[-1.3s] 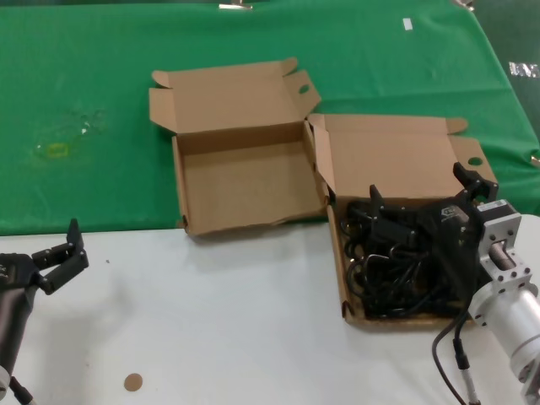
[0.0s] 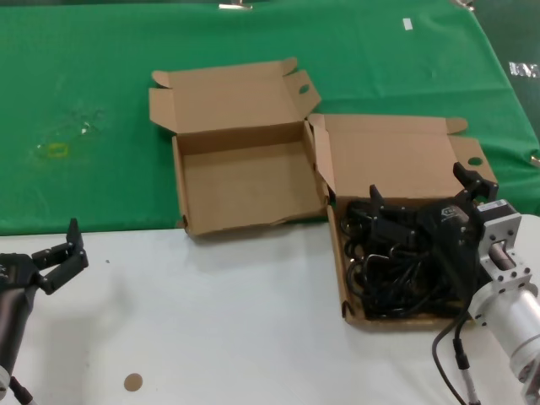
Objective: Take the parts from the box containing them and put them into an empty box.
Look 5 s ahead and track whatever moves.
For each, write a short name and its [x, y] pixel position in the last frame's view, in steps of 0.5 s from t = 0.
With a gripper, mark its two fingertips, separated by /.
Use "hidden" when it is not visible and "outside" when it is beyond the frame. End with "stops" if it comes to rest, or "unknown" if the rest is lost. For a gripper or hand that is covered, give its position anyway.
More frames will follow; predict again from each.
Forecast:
black bundled power cord: [405, 270] [405, 270] [405, 270] [405, 270] [405, 270] [405, 270] [405, 270] [403, 256] [394, 213] [325, 171] [262, 148]
robot's left gripper: outside/[76, 220] outside/[71, 217] [1, 216]/[60, 212] [17, 212]/[47, 210] [28, 210]/[37, 209] stops
robot's right gripper: [377, 191]/[456, 169] [378, 190]/[458, 169] [385, 194]/[451, 143] [426, 245]/[444, 161] [468, 306]/[444, 220] [439, 289]/[416, 219] [429, 278]/[412, 228] [425, 260]/[416, 236] [412, 213]/[408, 199] [350, 168]/[346, 154] [268, 151]/[265, 138]

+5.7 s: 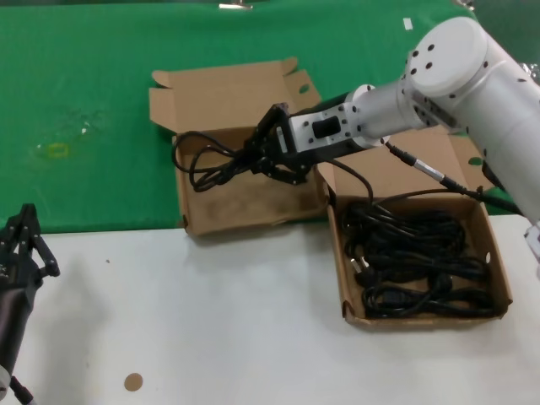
black bundled power cord: [237, 162] [241, 164] [242, 167] [242, 171] stops
robot's left gripper: [29, 210]/[36, 209] [29, 210]/[36, 209] [29, 210]/[36, 209] [29, 210]/[36, 209] [25, 210]/[39, 209] [15, 212]/[49, 210] outside/[63, 213] outside/[74, 218] stops
robot's right gripper: [247, 165]/[244, 153] [252, 164]/[248, 152] [254, 167]/[247, 146] [256, 163]/[244, 120] [253, 177]/[243, 109] [245, 187]/[259, 113] [259, 189]/[297, 123] [295, 190]/[354, 139] [350, 192]/[424, 161] [378, 193]/[458, 172] [378, 193]/[458, 172]

